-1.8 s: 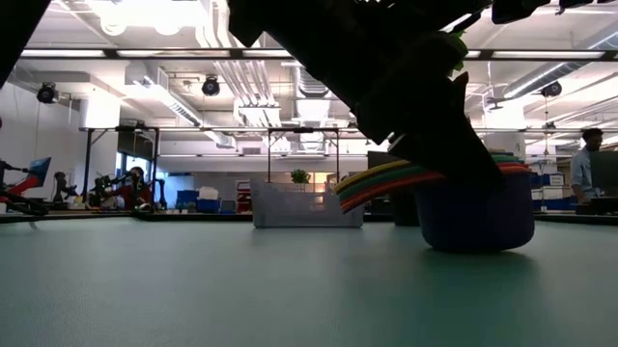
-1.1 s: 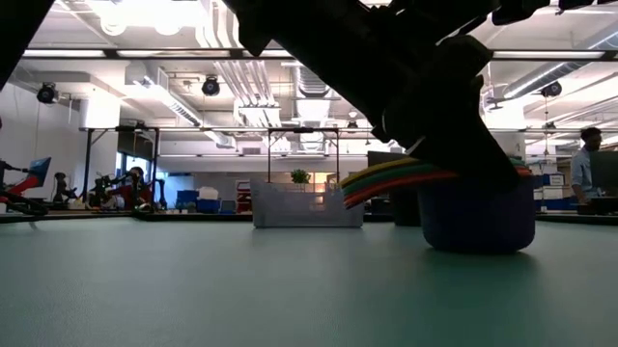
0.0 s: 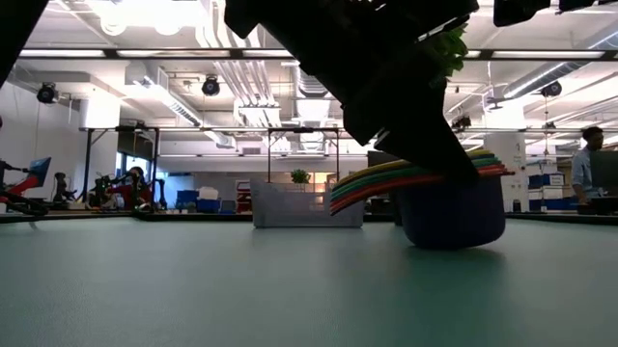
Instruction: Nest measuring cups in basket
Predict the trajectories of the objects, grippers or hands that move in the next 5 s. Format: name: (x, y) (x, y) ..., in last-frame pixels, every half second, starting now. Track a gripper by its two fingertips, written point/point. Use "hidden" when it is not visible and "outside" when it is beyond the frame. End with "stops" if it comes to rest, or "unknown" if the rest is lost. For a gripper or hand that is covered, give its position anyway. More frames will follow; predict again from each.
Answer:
nested colourful measuring cups: (440, 198) (445, 193) (458, 197) (466, 200) (467, 200) (467, 200) (467, 200) (467, 200) (465, 200) (460, 197) (491, 191)
robot's left gripper: (467, 174)/(473, 180) (462, 162)/(467, 166) (480, 175)/(487, 178) (482, 157)/(481, 174) (490, 97)/(483, 130) (444, 53)/(467, 87) (474, 119)/(500, 187) (478, 153)/(499, 214) (484, 182)/(500, 228) (485, 193)/(494, 216) (499, 182)/(506, 196)

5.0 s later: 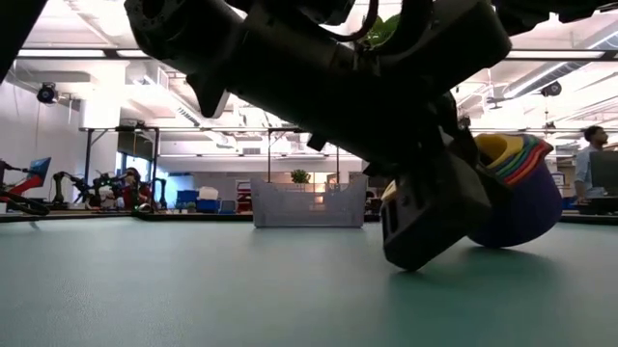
nested colourful measuring cups: (491, 191) (510, 189) (522, 195) (531, 200) stops
robot's left gripper: (499, 182)/(506, 196) (514, 163)/(524, 180) (511, 150)/(529, 185) (508, 105)/(525, 136) (472, 128)/(477, 156) (508, 111)/(521, 135) (497, 126)/(512, 130) (489, 142)/(503, 147) (484, 166)/(495, 178) (488, 179)/(502, 195) (486, 191)/(499, 206)
robot's right gripper: outside outside (498, 12)/(498, 12) (513, 104)/(513, 104) (504, 59)/(504, 59) (517, 47)/(517, 47) (538, 25)/(538, 25) (544, 28)/(544, 29) (544, 29)/(544, 29) (545, 33)/(545, 33) (545, 35)/(545, 35)

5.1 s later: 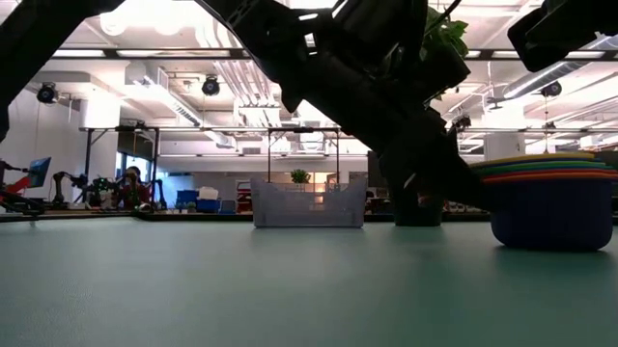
nested colourful measuring cups: (536, 200) (543, 196) (548, 191) (548, 185) (546, 177) (500, 136) (410, 119) (311, 121) (311, 147) (319, 139) (320, 77)
robot's left gripper: (486, 192)/(499, 206) (488, 194)/(496, 202) (490, 188)/(496, 194) (488, 185)/(490, 188) (483, 177)/(484, 179) (464, 134)/(464, 136) (353, 89)/(353, 91) (287, 119)/(288, 121) (290, 140)/(290, 143) (298, 131)/(298, 134) (297, 79)/(297, 81)
robot's right gripper: (545, 35)/(545, 35) (545, 35)/(545, 35) (546, 35)/(546, 36) (546, 36)/(546, 36) (546, 37)/(546, 37) (546, 1)/(546, 1) outside outside outside outside (433, 19)/(433, 19)

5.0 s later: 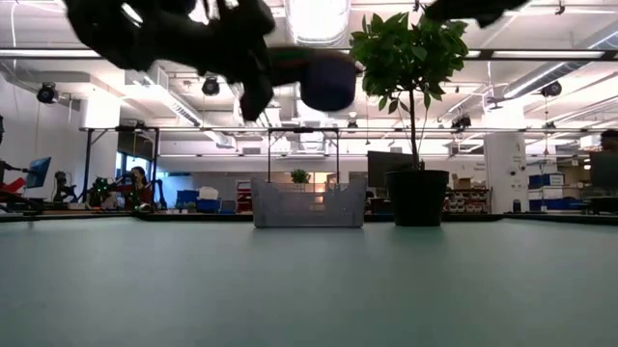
nested colourful measuring cups: (320, 77) (311, 55) (303, 33) (299, 22) (298, 19) (297, 19) (297, 22) (297, 22) (297, 23) (296, 26) (286, 85)
robot's left gripper: (297, 79)/(297, 81) (272, 29)/(272, 30) (274, 43)/(275, 44) (274, 41)/(275, 42) (277, 31)/(278, 33) (277, 28)/(277, 29) (281, 23)/(281, 25) (281, 24)/(281, 26) (281, 20)/(282, 24) (281, 21)/(282, 27) (273, 71)/(272, 77)
robot's right gripper: (433, 19)/(433, 19) outside outside outside outside/(311, 4) outside/(313, 8) outside outside outside outside/(318, 2) (315, 71)/(310, 74)

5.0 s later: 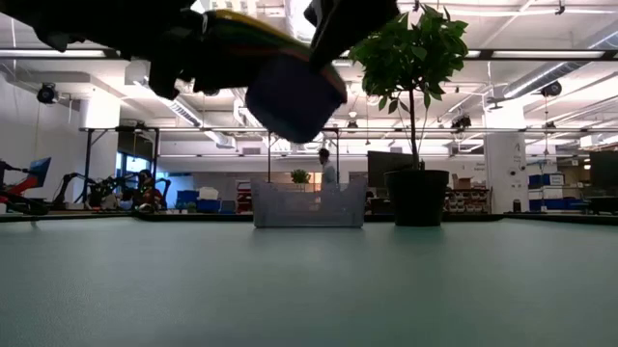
nested colourful measuring cups: (286, 85) (257, 158) (231, 181) (219, 182) (206, 187) (206, 194) (203, 199) stops
robot's left gripper: (273, 71)/(272, 77) (247, 132)/(243, 138) (224, 166)/(220, 173) (219, 168)/(211, 182) (183, 182)/(162, 194) (166, 193)/(141, 207) (135, 184)/(104, 200) (151, 101)/(115, 92) (170, 98)/(168, 97) (171, 207)/(171, 207) (127, 184)/(127, 184)
robot's right gripper: (315, 71)/(310, 74) (293, 159)/(291, 159) (253, 175)/(252, 174) (244, 183)/(244, 182) (233, 175)/(233, 174) (224, 169)/(225, 169) (220, 166)/(221, 167) (249, 110)/(247, 113) (324, 69)/(324, 69) (331, 73)/(330, 73) (329, 74)/(329, 74)

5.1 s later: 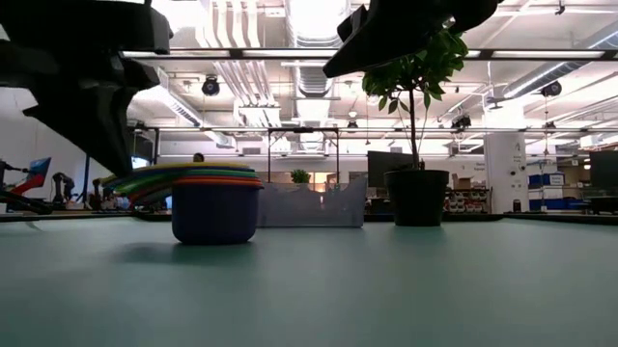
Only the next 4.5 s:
robot's left gripper: (124, 178)/(124, 178) (104, 179)/(104, 179) (123, 191)/(123, 191) (130, 187)/(130, 187) (133, 174)/(133, 174) (140, 125)/(140, 125) (127, 120)/(127, 120) (103, 113)/(103, 113) stops
robot's right gripper: (329, 75)/(328, 75) (329, 75)/(328, 75) (329, 75)/(328, 75) (328, 75)/(328, 75) (311, 69)/(311, 70) (270, 123)/(270, 124) (245, 138)/(269, 155) (220, 171)/(263, 199) (210, 191)/(250, 217) (205, 201)/(236, 221)

